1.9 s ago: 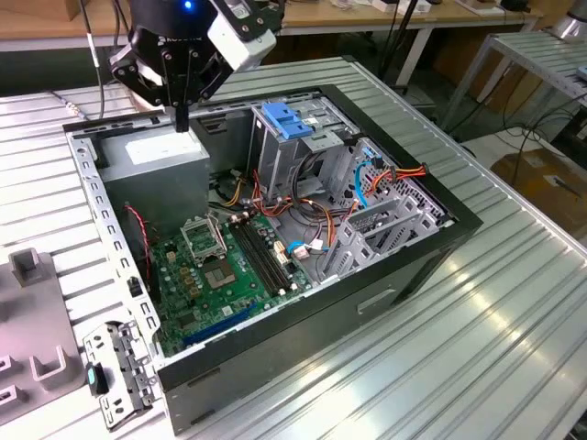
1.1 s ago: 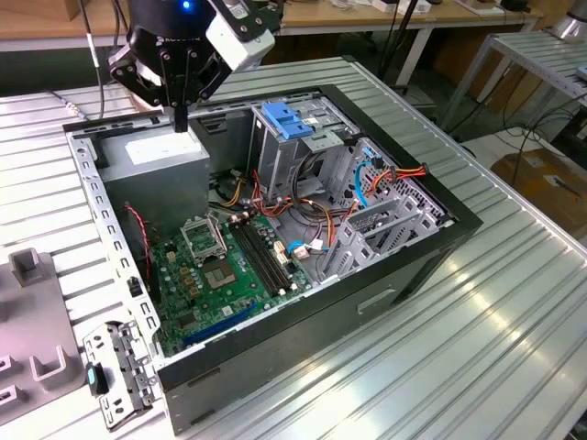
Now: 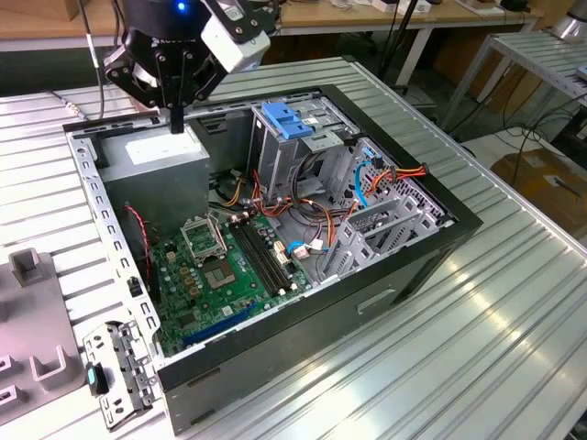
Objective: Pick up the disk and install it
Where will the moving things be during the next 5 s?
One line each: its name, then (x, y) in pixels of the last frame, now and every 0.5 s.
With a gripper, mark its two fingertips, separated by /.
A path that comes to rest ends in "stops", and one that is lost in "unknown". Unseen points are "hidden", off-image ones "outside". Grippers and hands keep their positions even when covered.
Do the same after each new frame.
gripper: (180, 133)/(180, 133) (177, 134)/(177, 134) (175, 135)/(174, 135) (173, 136)/(172, 136) (170, 138)/(169, 138) (167, 139)/(166, 139) (164, 140)/(164, 140) (162, 142)/(161, 142) (159, 143)/(158, 143) (155, 145)/(154, 145) (149, 147)/(149, 147)

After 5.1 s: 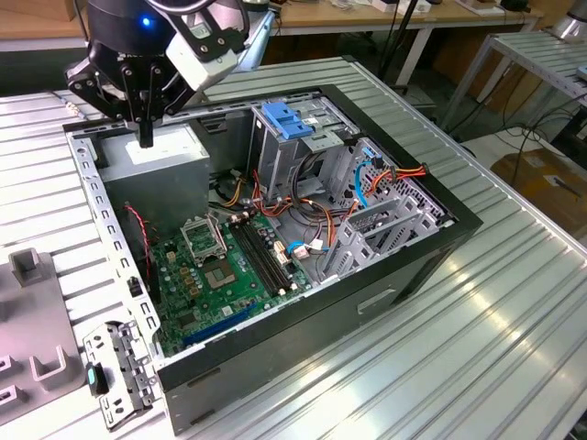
gripper: (149, 147)/(149, 147) (149, 148)/(148, 148) (146, 148)/(146, 148) (137, 150)/(136, 151) (130, 152)/(129, 152) (122, 154)/(122, 154) (115, 156)/(114, 156) (106, 158)/(105, 158) (93, 160)/(93, 161) (86, 162)/(85, 162) (77, 164)/(76, 164)

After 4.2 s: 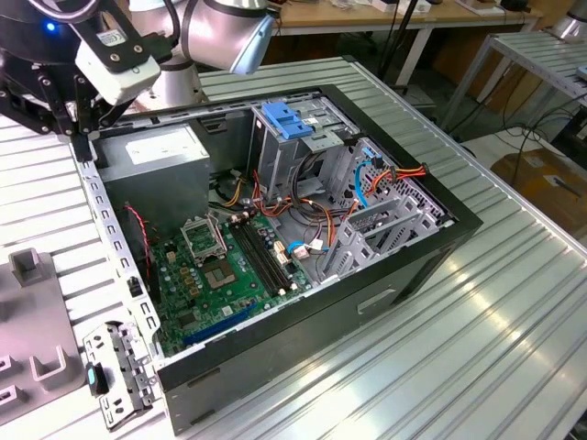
gripper: (89, 161)/(89, 161) (83, 163)/(83, 163) (74, 165)/(73, 165) (68, 166)/(67, 166) (59, 168)/(58, 168) (50, 170)/(50, 170) (41, 172)/(41, 173) (32, 175)/(31, 175) (23, 177)/(22, 177) (15, 179)/(14, 179) (2, 182)/(1, 182)

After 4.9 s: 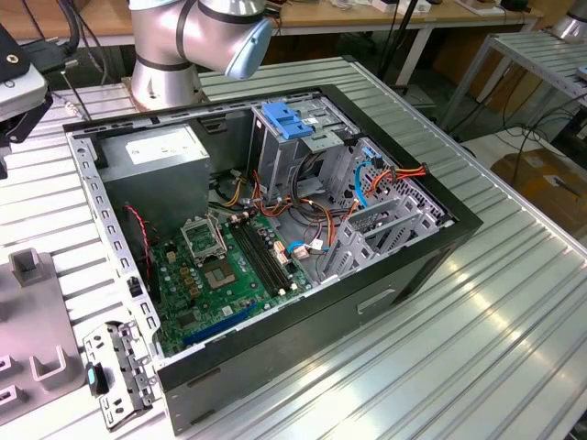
gripper: (5, 181)/(4, 181) outside outside outside outside outside outside outside outside outside outside

